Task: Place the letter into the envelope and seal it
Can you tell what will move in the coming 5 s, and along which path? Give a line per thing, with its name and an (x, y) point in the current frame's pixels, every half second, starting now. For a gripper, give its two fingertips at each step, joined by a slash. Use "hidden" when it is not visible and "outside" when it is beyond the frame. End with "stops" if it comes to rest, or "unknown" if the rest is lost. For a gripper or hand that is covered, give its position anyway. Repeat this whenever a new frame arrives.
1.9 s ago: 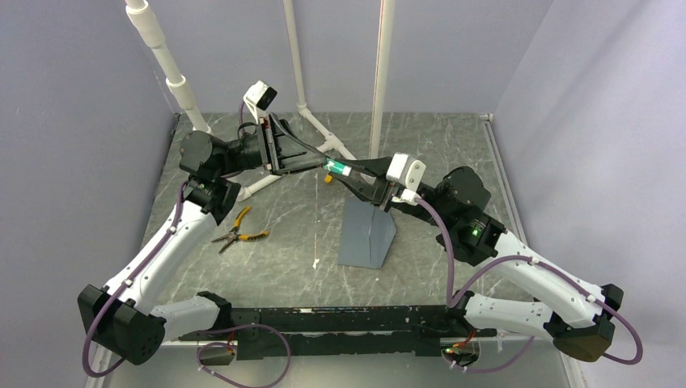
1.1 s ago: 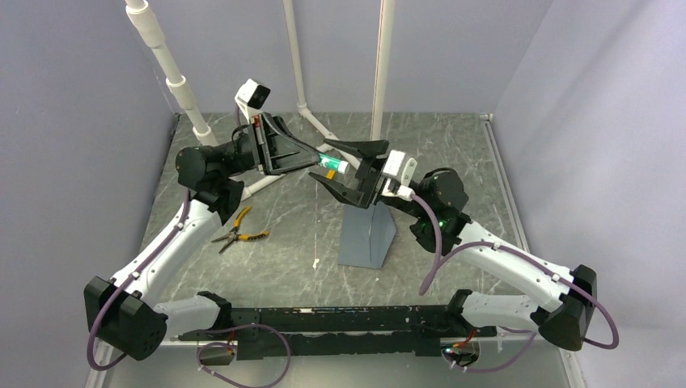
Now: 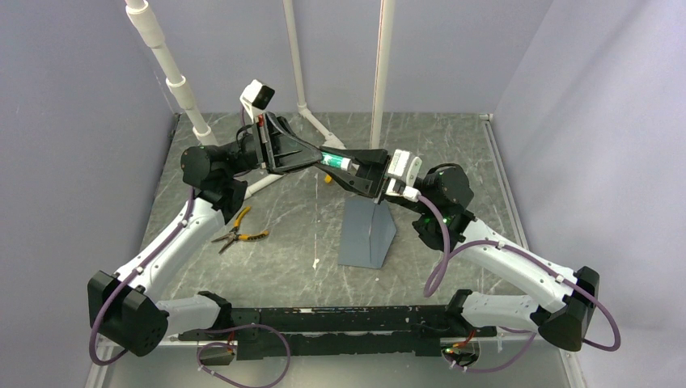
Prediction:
robot's left gripper: (327, 155)/(324, 154) (327, 154)/(325, 153) (333, 155)/(323, 152) (330, 168)/(330, 164) (339, 209)/(341, 208) (348, 232)/(348, 232) (354, 237)/(354, 237) stops
robot's right gripper: (314, 161)/(318, 150) (313, 164)/(318, 149) (316, 158)/(320, 148) (343, 148)/(349, 143) (371, 218)/(378, 216) (364, 229)/(370, 227) (366, 233)/(371, 230) (361, 233)/(367, 231) (360, 236)/(366, 235) (358, 228)/(364, 227) (363, 231)/(369, 230)

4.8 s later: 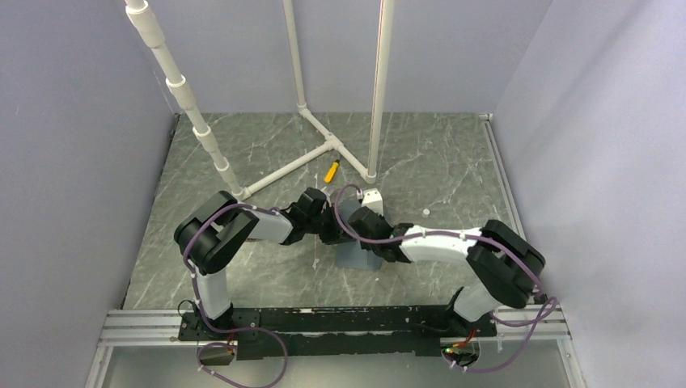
green and white glue stick: hidden hidden hidden (367, 203) (367, 204) (367, 207) (364, 214) (363, 220) (365, 222) (374, 219) hidden
robot's left gripper: (354, 239)/(354, 239) (348, 242)/(352, 240) (342, 224)/(358, 232) (349, 210)/(363, 223) (356, 209)/(363, 216) (359, 213)/(362, 216) (359, 220)/(362, 223) (359, 226)/(361, 230) (354, 222)/(363, 240) (338, 233)/(347, 239) (347, 256)/(347, 256)
robot's right gripper: (364, 235)/(370, 233) (359, 216)/(365, 215) (366, 203)/(371, 204) (356, 204)/(361, 206) (357, 206)/(361, 209) (357, 206)/(365, 210) (357, 207)/(368, 212) (356, 217)/(364, 219) (358, 223)/(362, 223) (369, 215)/(375, 215) (363, 230)/(369, 230)

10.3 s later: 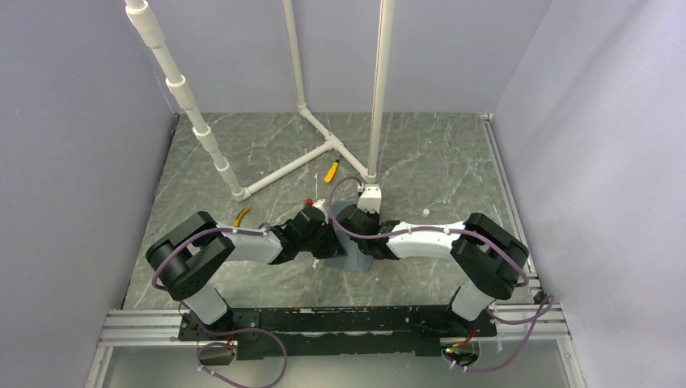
green and white glue stick: hidden hidden (409, 232) (420, 229) (419, 225) (419, 209) (419, 207) (419, 207) hidden (419, 207) (419, 207)
robot's left gripper: (344, 252)/(344, 252) (344, 252)/(344, 252) (340, 249)/(353, 248) (326, 246)/(343, 246) (323, 246)/(341, 246) (324, 246)/(342, 245) (331, 246)/(341, 245) (337, 248)/(338, 248) stops
robot's right gripper: (357, 225)/(363, 225) (361, 214)/(367, 214) (397, 222)/(402, 224) (418, 224)/(421, 228) (415, 214)/(418, 230) (421, 219)/(425, 232) (421, 219)/(424, 224) (389, 243)/(390, 244) (368, 242)/(369, 242) (358, 237)/(359, 237) (354, 237)/(355, 237)

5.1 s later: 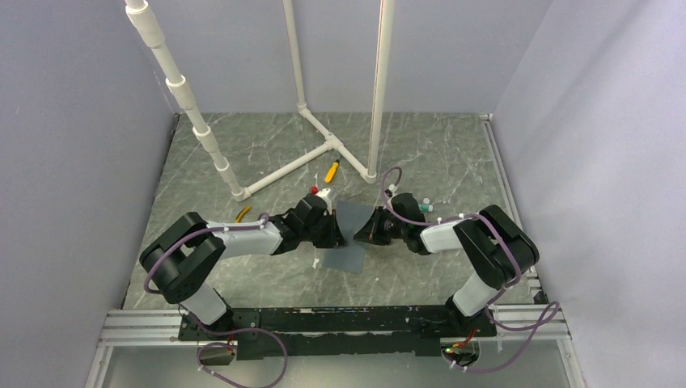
grey-blue envelope: (348, 236) (346, 237) (346, 237) (346, 236) (344, 237) (344, 237) (340, 235) (337, 234) (332, 234) (329, 239) (337, 245)
robot's left gripper: (345, 242)/(345, 242) (351, 236)/(351, 236) (352, 233)/(352, 233) (350, 234)/(350, 234) (345, 237)/(345, 237) (341, 241)/(341, 241) (335, 247)/(335, 247) (330, 250)/(330, 250) (326, 251)/(326, 251) (321, 220)/(322, 219) (325, 221)/(326, 221)
robot's right gripper: (354, 237)/(355, 237) (352, 237)/(352, 237) (353, 238)/(353, 238) (351, 236)/(351, 236) (360, 224)/(360, 224) (348, 224)/(348, 224) (344, 237)/(344, 237) (334, 232)/(335, 232) (326, 232)/(326, 232) (330, 237)/(331, 237) (340, 243)/(340, 243)

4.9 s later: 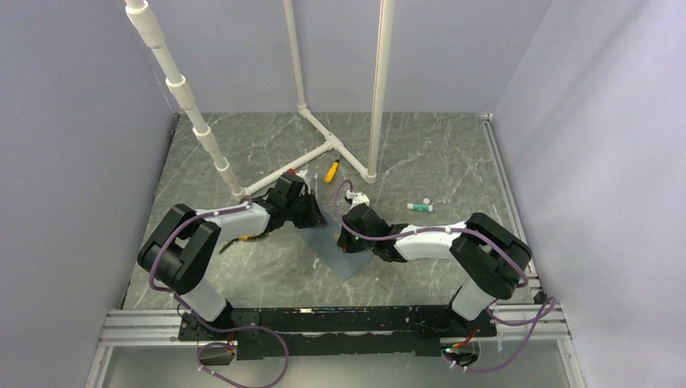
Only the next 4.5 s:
robot's left gripper: (325, 223)/(325, 223) (327, 220)/(327, 220) (325, 221)/(325, 221) (326, 221)/(326, 221) (325, 220)/(325, 220) (325, 220)/(325, 220) (325, 220)/(325, 220) (328, 213)/(330, 212) (315, 202)/(331, 200) (304, 212)/(322, 209)
robot's right gripper: (339, 242)/(339, 242) (337, 232)/(337, 232) (328, 231)/(329, 231) (328, 233)/(328, 233) (331, 238)/(331, 237) (336, 243)/(337, 243) (342, 247)/(342, 247) (371, 223)/(376, 223) (413, 204)/(432, 214) (414, 198)/(430, 209)

